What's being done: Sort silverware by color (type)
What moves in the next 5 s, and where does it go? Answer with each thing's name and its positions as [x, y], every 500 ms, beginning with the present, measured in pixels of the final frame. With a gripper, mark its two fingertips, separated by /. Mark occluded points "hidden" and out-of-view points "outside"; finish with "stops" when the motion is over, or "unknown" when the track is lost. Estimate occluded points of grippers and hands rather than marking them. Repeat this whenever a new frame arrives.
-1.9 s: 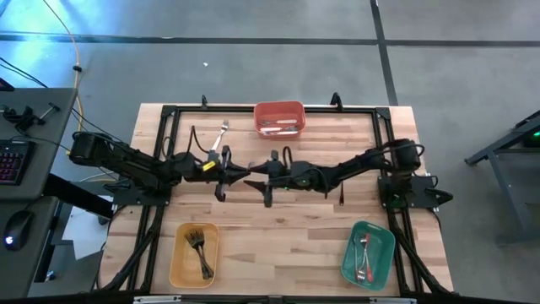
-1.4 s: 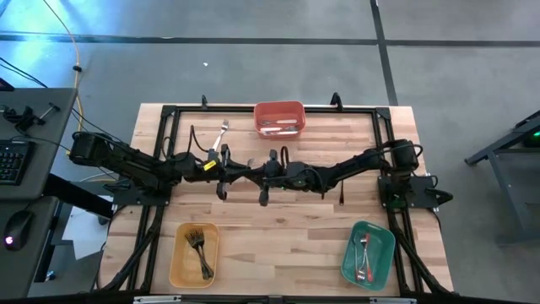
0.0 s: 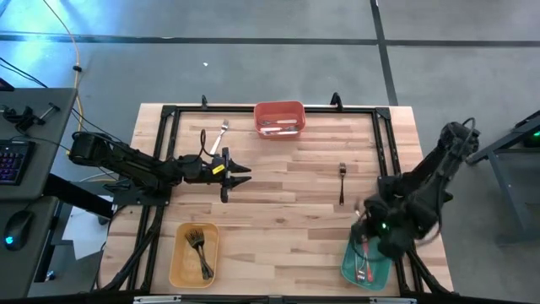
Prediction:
red-handled fork: [359, 226] [358, 241] [356, 256] stops
robot's left gripper: [252, 172]/[252, 178] [251, 168]/[252, 174] [250, 162]/[252, 168] [233, 152]/[235, 156] [216, 143]/[221, 148] [212, 142]/[218, 147] [212, 148]/[213, 149] [211, 140]/[211, 140] [214, 140]/[216, 142] [216, 139]/[220, 144] [215, 144]/[216, 144]
robot's right gripper: [356, 226]/[356, 226] [366, 255]/[366, 255] [367, 258]/[368, 258] [370, 260]/[377, 255] [364, 243]/[365, 242] [361, 237]/[361, 237] [356, 233]/[357, 232] [352, 228]/[353, 227] [351, 227]/[351, 226] stops

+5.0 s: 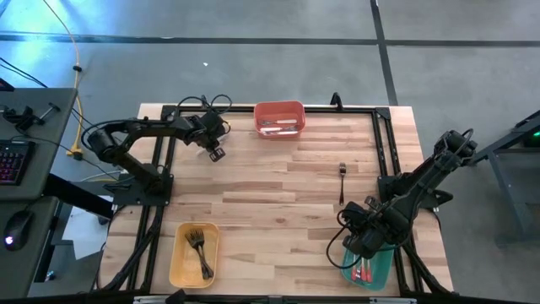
white-handled fork: [213, 144] [229, 129] [268, 120] [282, 121] [281, 122] [284, 124] [289, 127] stops
dark metal fork: [342, 183] [342, 183] [342, 183] [342, 183] [342, 183] [342, 183] [342, 183] [342, 183] hidden hidden [299, 169]
robot's left gripper: [215, 144]/[216, 144] [232, 132]/[232, 133] [269, 121]/[270, 121] [279, 120]/[280, 121] [280, 116]/[281, 117] [277, 116]/[279, 121] [274, 124]/[275, 125] [265, 161]/[265, 161] [254, 176]/[254, 176] [251, 175]/[251, 176] [251, 175]/[250, 181]
robot's right gripper: [349, 225]/[349, 224] [349, 225]/[349, 224] [347, 223]/[348, 222] [347, 223]/[348, 222] [347, 223]/[348, 222] [347, 223]/[347, 222] [336, 203]/[337, 203] [338, 184]/[343, 182] [341, 174]/[346, 173] [327, 172]/[327, 172] [296, 166]/[296, 166]

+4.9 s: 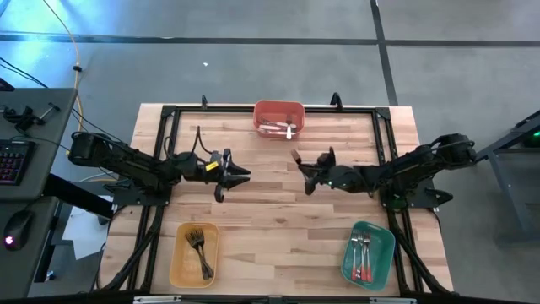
dark metal fork: [301, 167] [289, 176] [277, 190] [277, 190] [277, 189] [269, 188] [241, 196] [214, 218] [204, 236] [203, 246] [201, 256]
robot's left gripper: [251, 174]/[251, 179] [260, 180]/[258, 189] [276, 190]/[272, 201] [284, 189]/[280, 202] [284, 194]/[284, 196] [280, 192]/[280, 192] [243, 202]/[243, 202] [213, 225]/[213, 226] [197, 250]/[198, 250] [196, 249]/[196, 249] [198, 237]/[200, 241]
robot's right gripper: [300, 167]/[300, 167] [289, 174]/[289, 174] [275, 190]/[275, 190] [274, 191]/[274, 191] [274, 191]/[274, 191] [278, 187]/[279, 178] [289, 173]/[290, 169] [290, 169]/[290, 169] [291, 170]/[291, 170] [291, 170]/[291, 170] [291, 175]/[291, 175]

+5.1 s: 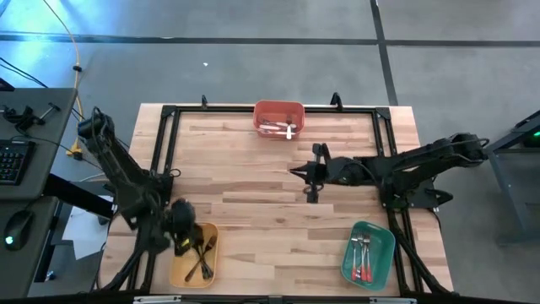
robot's left gripper: [202, 231]/[202, 233] [226, 196]/[226, 196] [228, 172]/[228, 172] [221, 165]/[221, 165] [211, 157]/[211, 157] [208, 151]/[208, 151] stops
robot's right gripper: [290, 172]/[290, 172] [295, 158]/[295, 158] [322, 155]/[322, 155] [333, 155]/[333, 155] [342, 148]/[342, 148] [346, 141]/[346, 141] [348, 137]/[348, 137] stops

